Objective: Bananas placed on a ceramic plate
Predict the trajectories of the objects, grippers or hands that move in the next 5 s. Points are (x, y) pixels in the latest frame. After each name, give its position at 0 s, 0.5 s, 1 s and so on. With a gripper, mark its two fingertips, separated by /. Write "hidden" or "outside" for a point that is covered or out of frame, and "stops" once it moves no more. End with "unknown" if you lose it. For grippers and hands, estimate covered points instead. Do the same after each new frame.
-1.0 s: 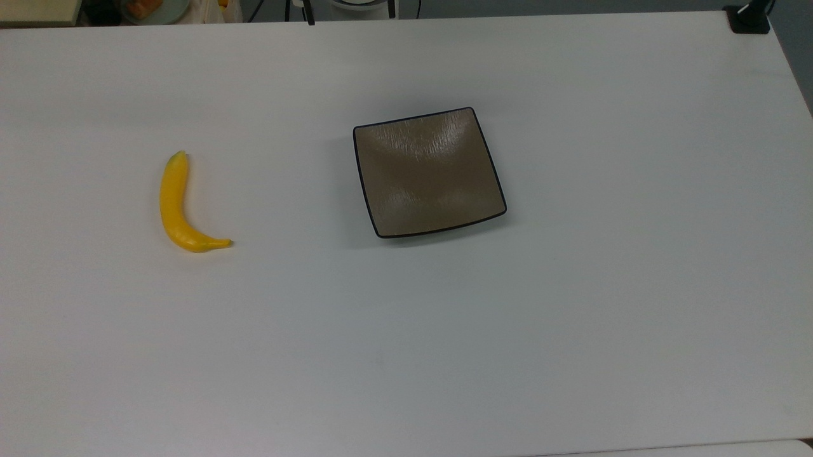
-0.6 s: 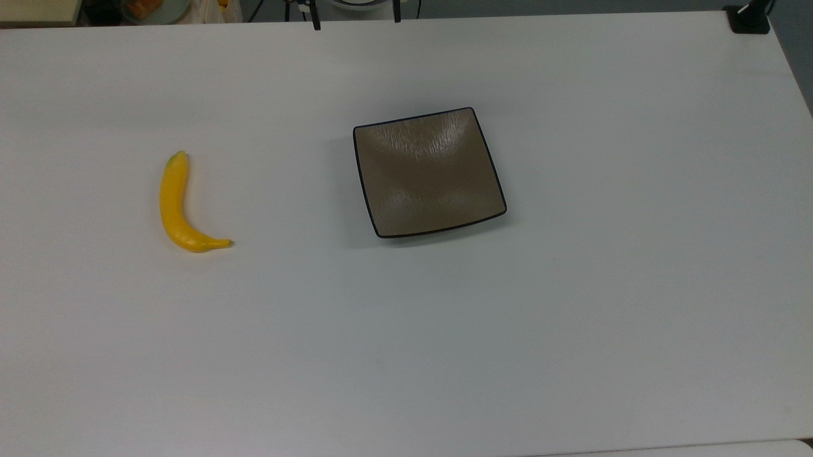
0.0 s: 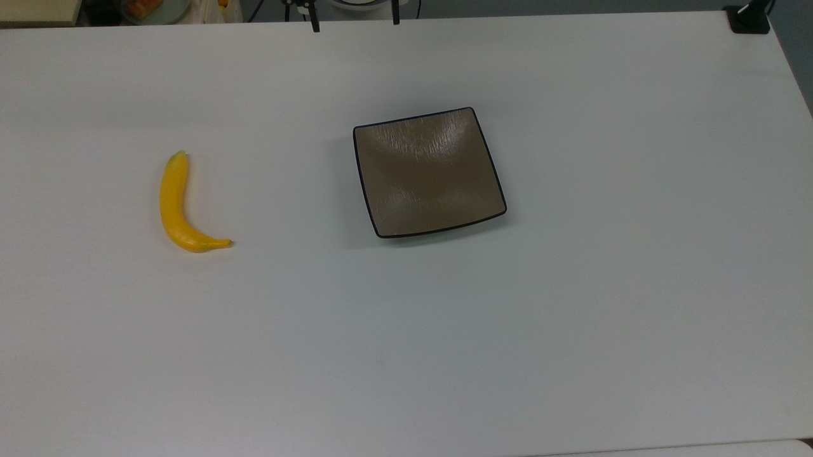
yellow banana: (180, 211) (180, 211) (180, 211) (180, 211) (180, 211) (180, 211) (180, 211) (180, 211) (180, 211) (177, 213) (190, 189)
gripper: (319, 28)/(391, 21) (290, 28)/(363, 24) (203, 30)/(277, 29) (128, 61)/(197, 57) (106, 115)/(170, 112) (122, 157)/(181, 154) (133, 191)/(189, 192) (141, 201)/(196, 204) (151, 205)/(196, 206) (162, 207)/(182, 208) (153, 191)/(174, 192)

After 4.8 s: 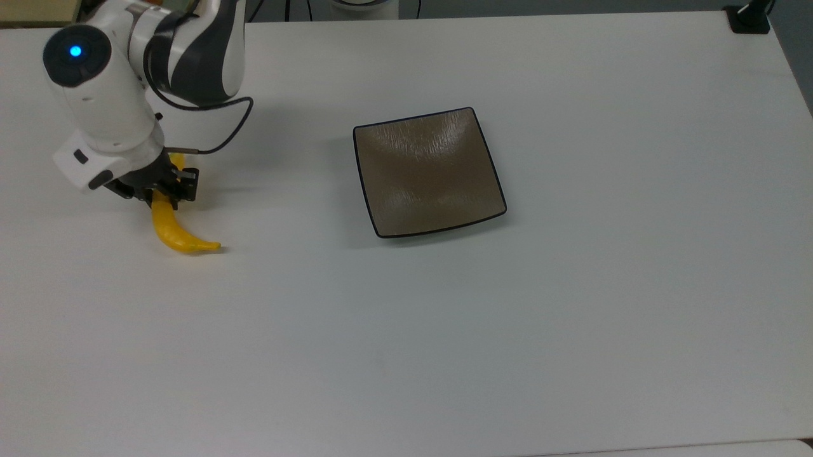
yellow banana: (171, 211) (219, 156) (272, 111) (331, 94) (378, 109) (411, 146) (425, 172) (431, 176) stops
gripper: (157, 205)/(177, 205) (180, 157)/(202, 157) (254, 103)/(276, 99) (322, 96)/(341, 89) (374, 106)/(390, 100) (409, 145)/(424, 145) (423, 164)/(437, 167) (420, 160)/(442, 166) (398, 141)/(442, 147) (336, 70)/(395, 70) (283, 6)/(349, 11)

